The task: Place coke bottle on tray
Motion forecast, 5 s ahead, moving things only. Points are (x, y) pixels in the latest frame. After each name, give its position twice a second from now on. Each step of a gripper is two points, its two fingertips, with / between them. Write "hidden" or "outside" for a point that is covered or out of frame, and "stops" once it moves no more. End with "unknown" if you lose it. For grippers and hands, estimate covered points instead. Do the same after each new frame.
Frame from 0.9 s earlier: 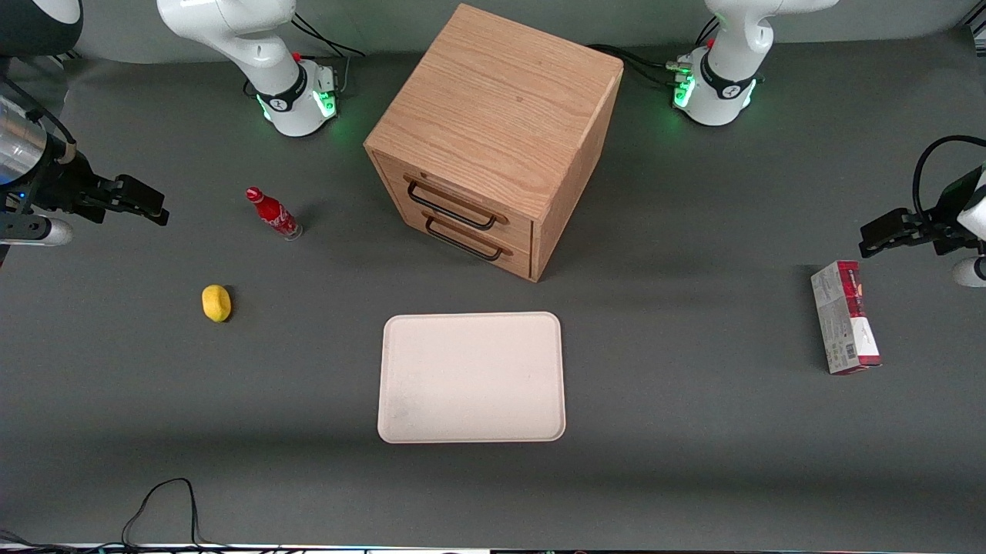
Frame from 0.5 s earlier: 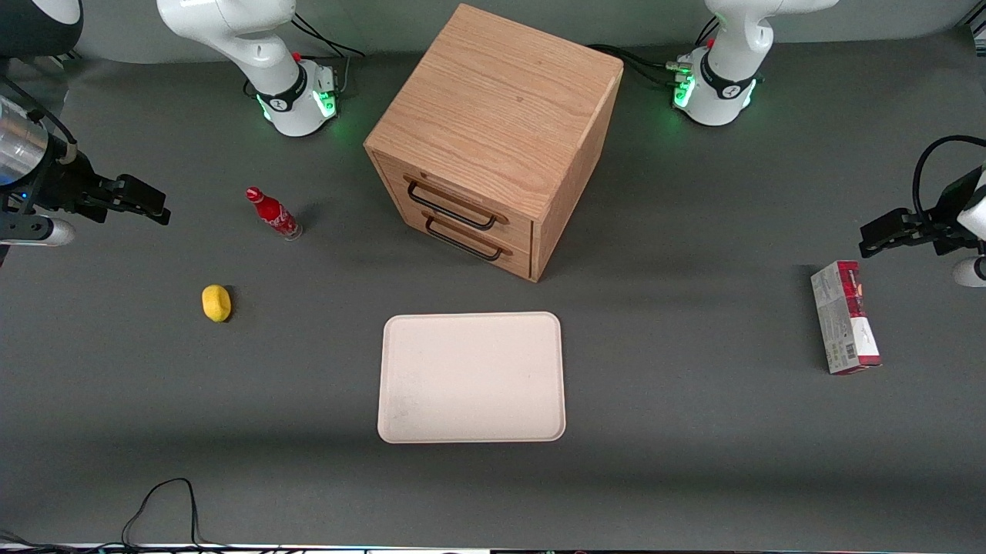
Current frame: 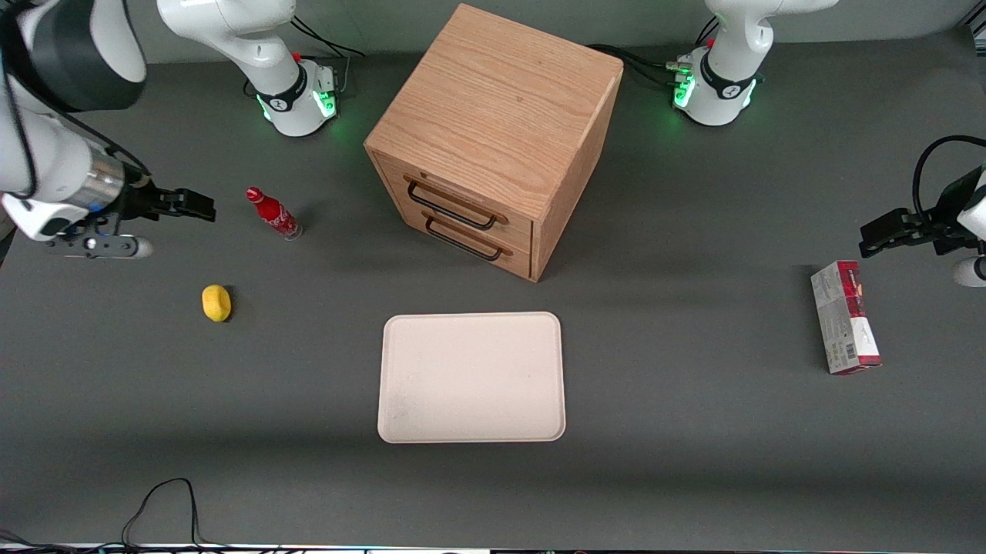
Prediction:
red coke bottle: (276, 214) (276, 214) (276, 214) (276, 214) (276, 214) (276, 214) (247, 227) (207, 247) (191, 277) (233, 323) (320, 367)
gripper: (162, 216)/(213, 217) (223, 201)/(266, 200) (244, 200)/(284, 198) (242, 201)/(282, 199) (252, 202)/(279, 201) (258, 203)/(273, 202) (239, 207)/(254, 207) (185, 232)/(203, 233) (138, 256)/(160, 257) (193, 312)/(215, 312) (302, 360)/(322, 360)

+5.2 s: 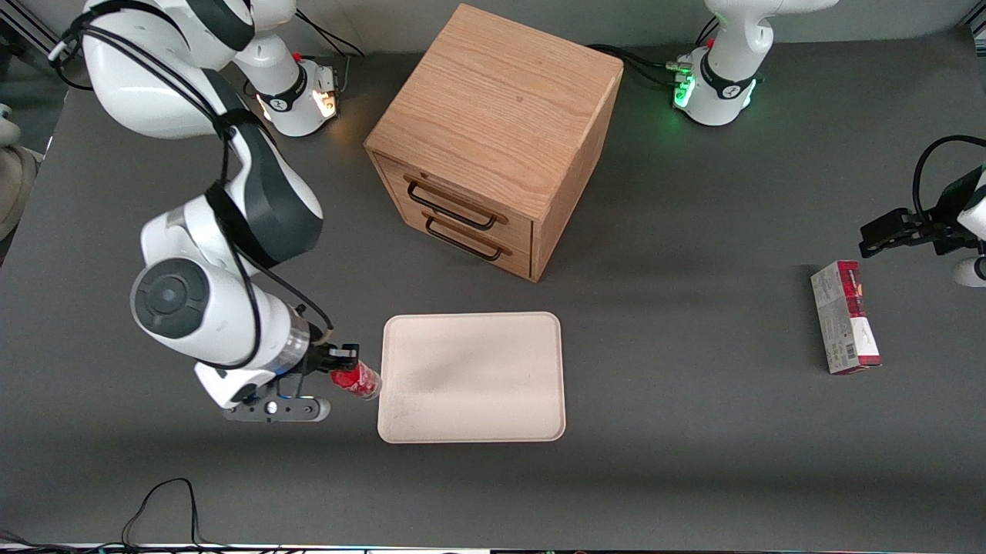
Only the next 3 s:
red coke bottle: (354, 379) (382, 397) (394, 406) stops
gripper: (329, 367)/(349, 367) (360, 386)/(378, 385) (374, 396)/(391, 394) (358, 406)/(402, 402) (318, 388)/(371, 385) (194, 319)/(250, 319) (121, 220)/(175, 222)

